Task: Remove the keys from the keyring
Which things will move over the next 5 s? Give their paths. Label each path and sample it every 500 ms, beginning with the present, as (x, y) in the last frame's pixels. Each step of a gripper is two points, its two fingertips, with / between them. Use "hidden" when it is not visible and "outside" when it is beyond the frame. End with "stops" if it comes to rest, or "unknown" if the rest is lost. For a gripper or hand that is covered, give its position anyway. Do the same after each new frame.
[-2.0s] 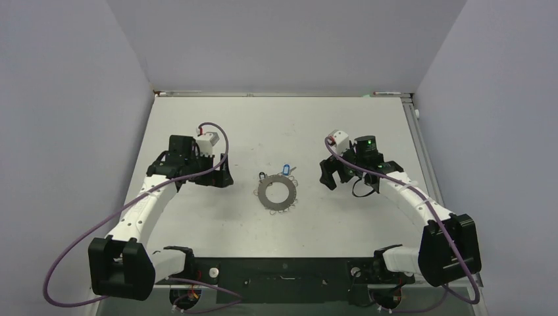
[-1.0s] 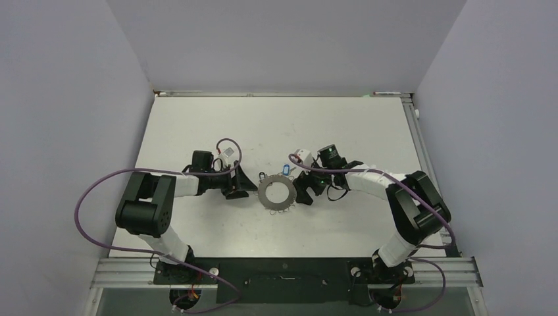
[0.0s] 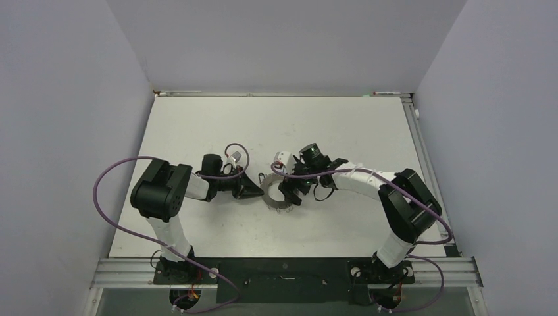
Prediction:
flat metal ring disc with small keyrings: (277, 193) (277, 192) hidden (274, 184) hidden (279, 174) (275, 165) (275, 160) (274, 163) stops
key with blue tag: hidden hidden hidden hidden hidden (275, 178) (266, 176) (255, 179) (255, 182) (257, 185) (259, 187)
key with black tag: (261, 177) (259, 178) hidden hidden hidden (260, 168) (253, 163) (250, 164) (249, 166) (249, 168) (249, 171)
robot's left gripper: (263, 192)/(264, 191) (262, 188)/(263, 187) (260, 184)/(260, 183) (258, 184)/(258, 183) (254, 184)/(256, 178) (222, 162)/(231, 151) (213, 147)/(227, 157) (222, 151)/(234, 170) (242, 159)/(248, 179) (247, 155)/(252, 174) (253, 161)/(256, 175)
robot's right gripper: (285, 201)/(292, 181) (287, 203)/(293, 179) (271, 205)/(272, 178) (278, 202)/(278, 179) (277, 191)/(277, 188) (283, 175)/(284, 173) (283, 164)/(284, 161) (288, 162)/(289, 159) (288, 164)/(288, 161) (288, 166)/(288, 163) (288, 168)/(288, 165)

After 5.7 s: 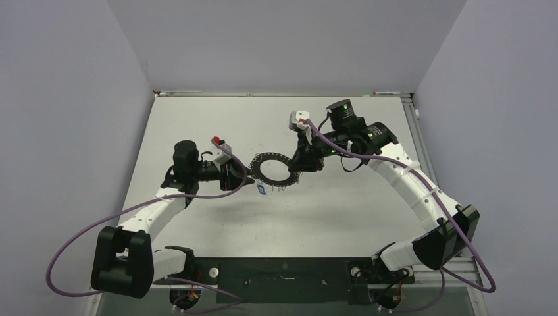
flat metal ring disc with small keyrings: (275, 169) (275, 170) (275, 171) (275, 177) (274, 187) (274, 193) (272, 191) (248, 183) (260, 188) (270, 194) (267, 198)
key with blue tag: (262, 189) (258, 189) (264, 190) (264, 194) (261, 201) (261, 198) hidden hidden hidden hidden (248, 212)
robot's left gripper: (254, 173)/(255, 180) (257, 172)/(257, 178) (256, 177)/(256, 178) (245, 174)/(245, 176) (241, 176)/(242, 177) (247, 172)/(247, 174) (251, 168)/(251, 169) (256, 170)/(256, 172) (254, 172)/(254, 174) (256, 169)/(257, 171) (263, 185)/(264, 186)
robot's right gripper: (289, 169)/(289, 166) (287, 169)/(288, 166) (288, 169)/(288, 166) (287, 176)/(287, 174) (287, 188)/(287, 186) (290, 196)/(290, 191) (290, 198)/(292, 178) (287, 183)/(290, 159) (282, 176)/(286, 157) (276, 172)/(279, 157) (283, 187)/(285, 178)

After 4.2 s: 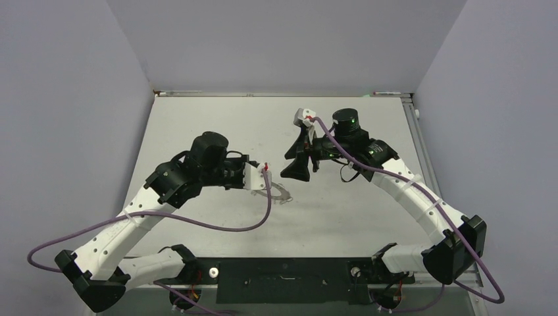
flat metal ring disc with small keyrings: (272, 191) (269, 195) (261, 200) (261, 197) (259, 199) (260, 199) (263, 198) stops
key with blue tag: hidden hidden (243, 213) (270, 211) (260, 217) (258, 218) (258, 217) (260, 215) (262, 218) (264, 217) (266, 215)
robot's left gripper: (255, 171)/(255, 173) (257, 172)/(258, 174) (263, 193)/(264, 194) (262, 189)/(262, 190) (261, 190)/(262, 192) (259, 187)/(259, 188) stops
robot's right gripper: (280, 174)/(284, 157) (274, 173)/(276, 162) (287, 196)/(289, 188) (281, 190)/(283, 183) (273, 188)/(273, 181) (273, 185)/(273, 175) (271, 186)/(271, 175) (269, 193)/(269, 183) (265, 189)/(265, 180) stops

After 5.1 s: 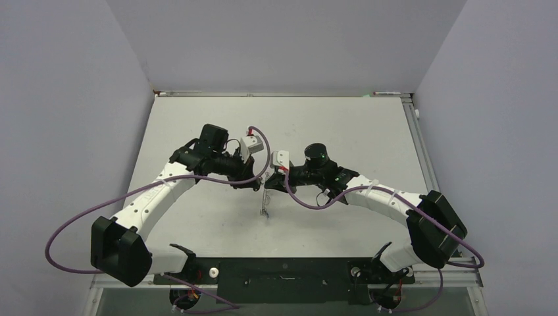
flat metal ring disc with small keyrings: (265, 196) (267, 194) (267, 193) (264, 192) (262, 193) (263, 191) (260, 190) (256, 188) (259, 194) (255, 201) (255, 203)
key with blue tag: (267, 215) (272, 211) (275, 208) (270, 208) (264, 209) (260, 209) (254, 209) (247, 208) (241, 206) hidden (247, 188)
key with black tag: (256, 186) (254, 189) (253, 193) (254, 195) (254, 196) (254, 189) (251, 183) (247, 178) hidden (243, 182) (244, 177)
robot's left gripper: (258, 184)/(259, 185) (254, 184)/(254, 185) (253, 191)/(254, 192) (256, 194)/(257, 195) (256, 196)/(256, 196) (255, 188)/(256, 189) (253, 181)/(254, 183) (249, 178)/(249, 180) (245, 179)/(245, 180) (242, 180)/(242, 181) (246, 176)/(246, 178)
robot's right gripper: (264, 186)/(264, 184) (264, 183)/(265, 181) (263, 180)/(264, 178) (262, 180)/(262, 178) (262, 178)/(263, 176) (264, 177)/(264, 175) (261, 179)/(262, 177) (264, 182)/(269, 169) (267, 174)/(273, 151) (272, 171)/(275, 147) (267, 194)/(262, 170)

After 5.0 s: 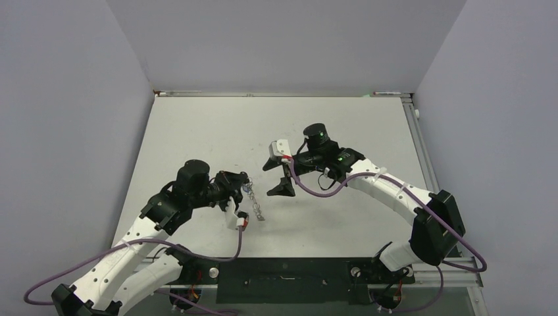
flat metal ring disc with small keyrings: (255, 203) (260, 203) (259, 204) (261, 204) (267, 205) (265, 208) (260, 205) (268, 200) (262, 201) (263, 200) (262, 206)
key with blue tag: (247, 188) (248, 189) hidden hidden (246, 203) (247, 202) (245, 198) (250, 192) (252, 186) (247, 190) (243, 205)
robot's right gripper: (267, 194)/(262, 170) (260, 203)/(255, 187) (260, 199)/(256, 183) (259, 197)/(255, 184) (258, 196)/(255, 186) (257, 194)/(256, 192) (257, 188)/(257, 186) (261, 181)/(261, 179) (261, 185)/(261, 184) (262, 188)/(261, 179) (261, 187)/(259, 171)

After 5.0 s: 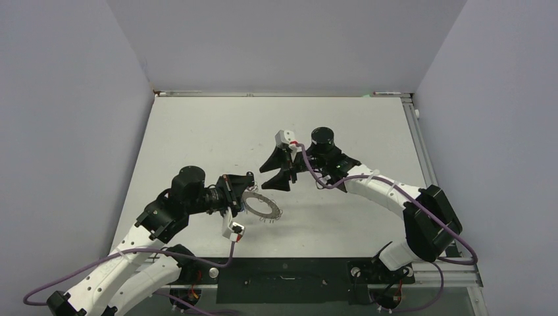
flat metal ring disc with small keyrings: (262, 206) (260, 205) (255, 209) (263, 210) (264, 204) (259, 208) (255, 211) (255, 212) (255, 213) (254, 214) (249, 211)
key with blue tag: (242, 206) (249, 191) (251, 191) (247, 201) (244, 197) (249, 193) (250, 190) hidden hidden hidden hidden
robot's right gripper: (261, 186)/(259, 171) (261, 198)/(258, 186) (258, 197)/(255, 187) (255, 192)/(254, 190) (258, 190)/(257, 188) (259, 193)/(259, 191) (259, 196)/(257, 185) (255, 199)/(252, 188) (255, 201)/(254, 195) (255, 200)/(253, 195) (253, 195)/(253, 193)

